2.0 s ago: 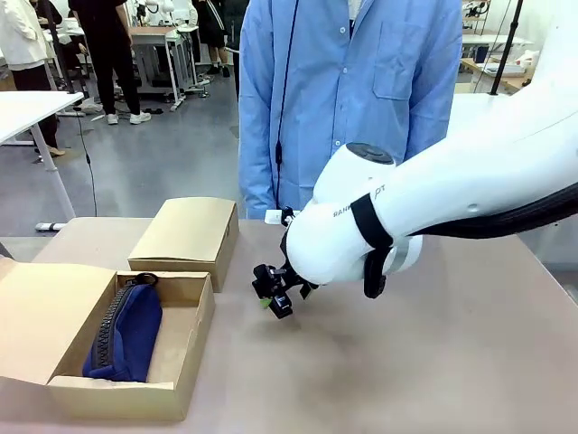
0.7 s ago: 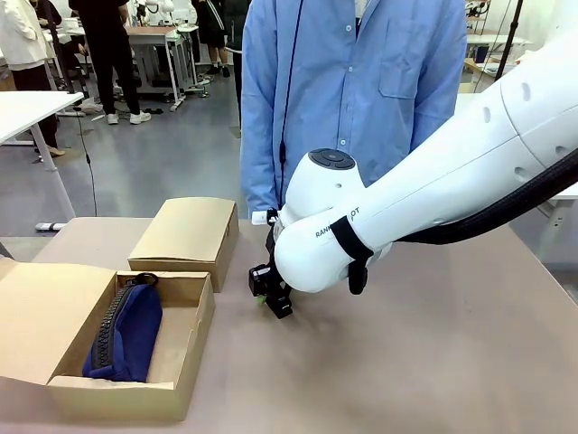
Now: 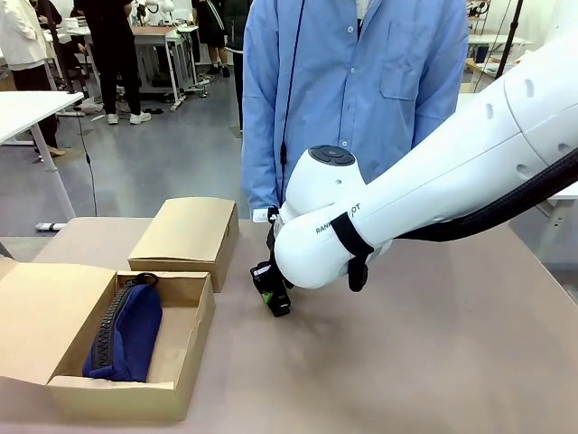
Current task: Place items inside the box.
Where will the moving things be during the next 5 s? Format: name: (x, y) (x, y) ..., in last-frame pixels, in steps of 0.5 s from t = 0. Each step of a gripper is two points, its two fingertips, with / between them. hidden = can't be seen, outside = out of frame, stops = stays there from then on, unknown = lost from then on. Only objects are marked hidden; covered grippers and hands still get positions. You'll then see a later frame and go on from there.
black stapler: (273, 292) (276, 293) (288, 305) (255, 318) (144, 316) (158, 334) (152, 329) (165, 361) (168, 370) stops
robot's right gripper: (280, 296)/(267, 298) (282, 290)/(268, 292) (297, 317)/(285, 315) (297, 326)/(278, 323) (157, 321)/(134, 314) (170, 335)/(149, 334) (163, 331)/(139, 329) (172, 325)/(129, 320) (182, 319)/(122, 310) (275, 316)/(219, 306) (315, 319)/(264, 306)

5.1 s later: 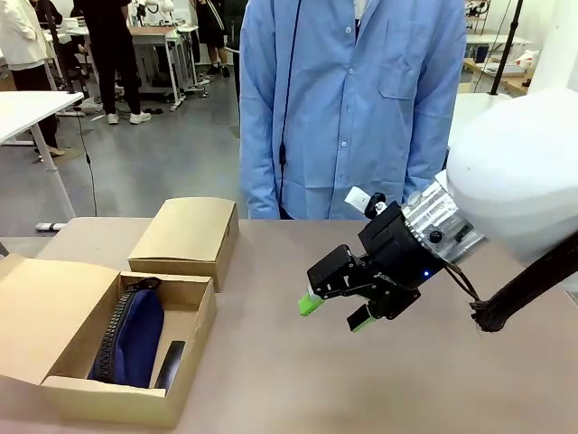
robot's left gripper: outside outside outside outside outside outside outside outside outside outside outside/(6, 211)
robot's right gripper: (315, 319)/(264, 306) (315, 319)/(264, 306) (347, 327)/(302, 310) (421, 251)/(419, 198) (570, 229)/outside outside outside stops

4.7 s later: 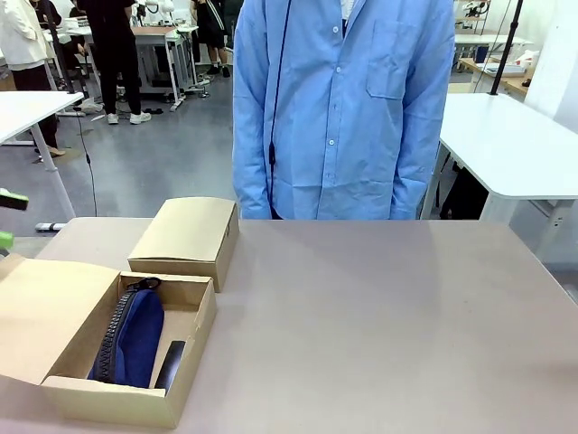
cardboard box with hinged lid: (103, 340) (103, 340) (103, 340) (103, 340) (103, 339) (102, 338) (102, 336) (100, 328) (100, 320) (115, 327) (131, 340)
robot's left gripper: (9, 235)/(21, 201) outside/(10, 213) outside outside outside outside/(20, 310) outside/(25, 296) (0, 318)/(37, 278) (9, 306)/(45, 261) (74, 281)/(97, 239) (143, 293)/(160, 256)

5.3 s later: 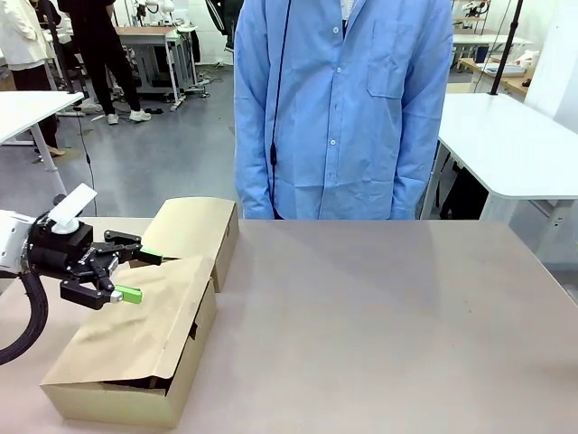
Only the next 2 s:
robot's left gripper: (143, 299)/(162, 262) (161, 305)/(175, 266) (168, 324)/(185, 285) (148, 265)/(155, 242) (91, 220)/(82, 233)

